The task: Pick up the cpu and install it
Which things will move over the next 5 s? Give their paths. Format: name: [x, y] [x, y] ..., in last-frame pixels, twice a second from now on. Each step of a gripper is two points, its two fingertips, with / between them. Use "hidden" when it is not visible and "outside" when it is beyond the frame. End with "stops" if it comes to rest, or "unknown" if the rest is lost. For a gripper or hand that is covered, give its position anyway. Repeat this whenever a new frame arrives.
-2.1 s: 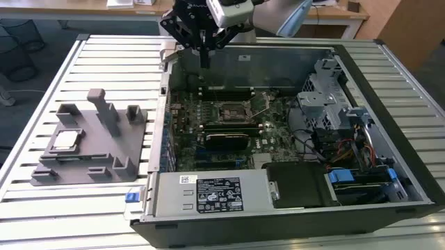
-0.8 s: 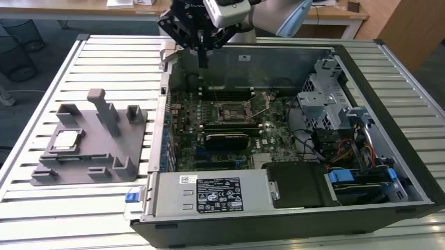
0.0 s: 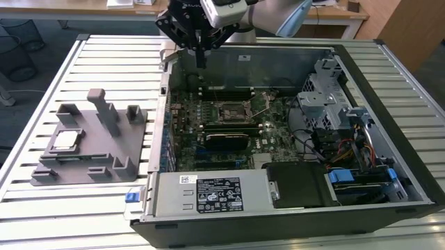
gripper: [202, 74]/[201, 74] [200, 74]/[200, 74] [199, 74]/[199, 74] [198, 74]/[197, 74] [196, 74]/[196, 74] [195, 74]/[195, 74] [193, 74]/[193, 74] [192, 74]/[192, 74] [191, 74]/[190, 74] stops

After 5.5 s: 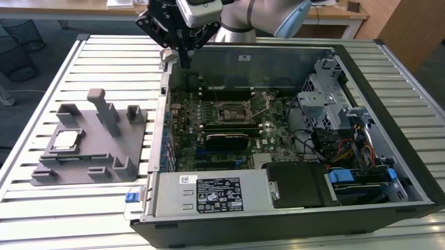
gripper: [187, 74]/[187, 74] [185, 74]/[185, 74] [184, 74]/[183, 74] [181, 74]/[181, 74] [179, 74]/[179, 74] [177, 74]/[176, 74] [174, 74]/[174, 74] [172, 74]/[172, 74] [170, 74]/[169, 74] [167, 74]/[166, 74] [164, 74]/[164, 74]

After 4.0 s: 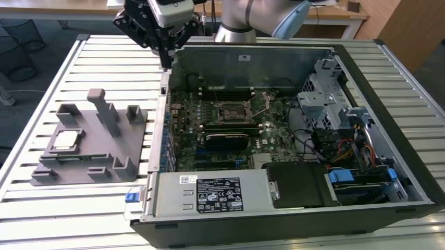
gripper: [170, 74]/[169, 74] [167, 74]/[166, 74] [164, 74]/[164, 74] [161, 74]/[161, 74] [159, 74]/[159, 74] [156, 74]/[156, 74] [154, 74]/[154, 74] [151, 74]/[151, 74] [149, 74]/[148, 74] [146, 74]/[146, 74] [143, 74]/[143, 74]

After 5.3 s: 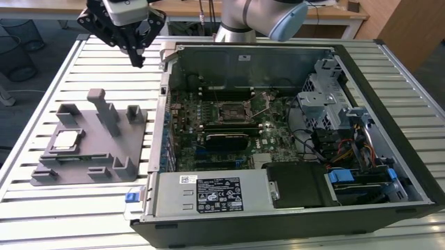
gripper: [142, 74]/[141, 74] [138, 73]/[138, 73] [135, 73]/[134, 73] [131, 73]/[130, 73] [126, 72]/[126, 72] [121, 72]/[121, 72] [114, 72]/[114, 72] [106, 73]/[106, 73] [100, 73]/[100, 73] [93, 74]/[92, 74] [86, 76]/[86, 76]

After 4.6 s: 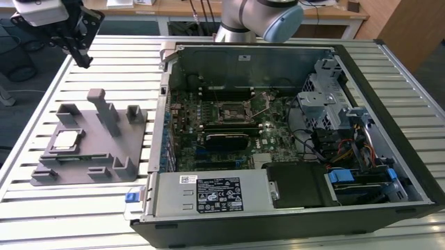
gripper: [91, 75]/[91, 75] [85, 76]/[85, 76] [80, 78]/[79, 78] [75, 80]/[75, 80] [71, 81]/[70, 81] [65, 83]/[65, 83] [58, 84]/[58, 84] [49, 85]/[49, 84] [43, 85]/[43, 85] [39, 85]/[39, 85] [37, 85]/[36, 85]

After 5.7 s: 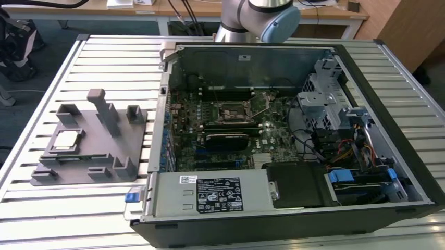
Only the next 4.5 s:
gripper: [35, 86]/[35, 86] [36, 87]/[35, 87] [37, 89]/[36, 89] [43, 92]/[30, 92] [47, 94]/[26, 94] [51, 96]/[23, 97] [53, 99]/[25, 100] [55, 102]/[28, 103] stops

